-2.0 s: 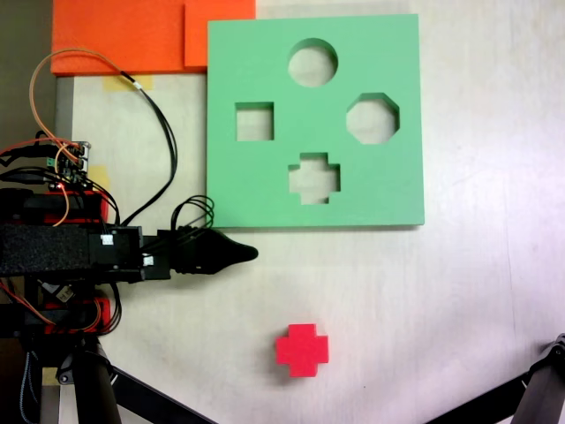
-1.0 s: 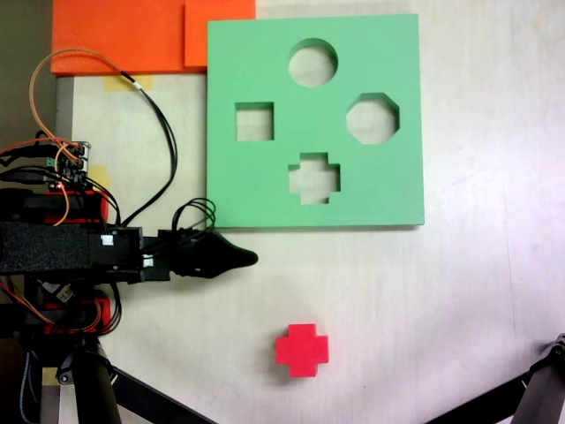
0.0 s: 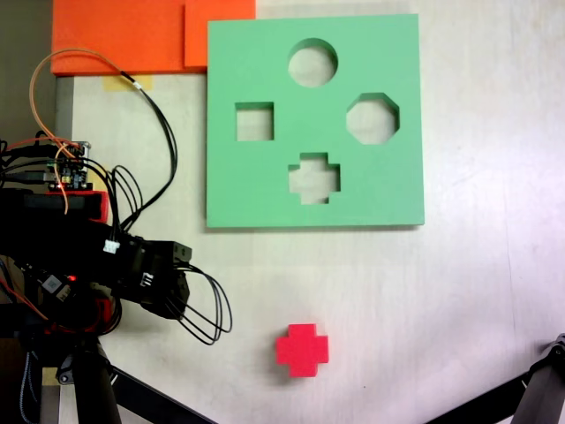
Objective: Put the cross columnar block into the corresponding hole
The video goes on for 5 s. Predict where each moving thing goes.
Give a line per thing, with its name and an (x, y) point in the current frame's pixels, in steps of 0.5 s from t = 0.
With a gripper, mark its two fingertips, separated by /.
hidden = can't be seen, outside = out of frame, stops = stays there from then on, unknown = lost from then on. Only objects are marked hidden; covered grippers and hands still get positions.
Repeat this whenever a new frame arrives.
red cross-shaped block: (302, 351) (302, 351) (302, 351) (302, 351) (296, 350) (287, 350) (287, 323) (301, 255) (316, 188) (318, 157) (309, 161)
black robot gripper: (177, 317)/(184, 270) (232, 366)/(240, 294) (272, 385)/(281, 311) (296, 391)/(303, 321) (295, 386)/(301, 325) (284, 377)/(290, 326) (282, 344)/(288, 300) (294, 277)/(300, 233) (305, 210)/(311, 166) (305, 182)/(311, 137) (295, 187)/(302, 141)

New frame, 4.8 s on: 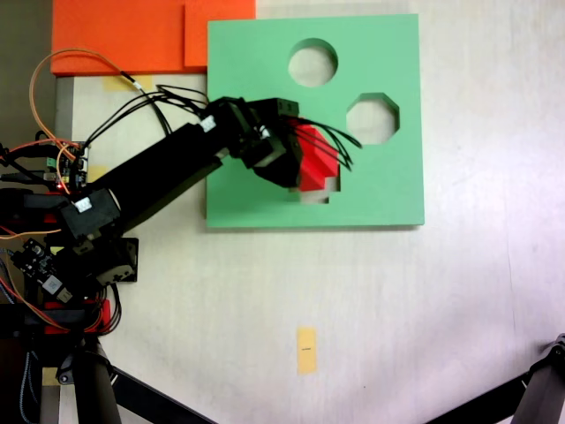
red cross-shaped block: (308, 158) (310, 166) (310, 168) (311, 169) (314, 170) stops
black robot gripper: (294, 185)/(300, 139) (297, 192)/(304, 145) (298, 193)/(304, 146) (300, 195)/(305, 147) (307, 197)/(311, 149) (309, 210)/(307, 148) (279, 223)/(263, 180) (265, 241)/(247, 224) (279, 264)/(274, 262) (257, 267)/(254, 265) (257, 267)/(254, 265)

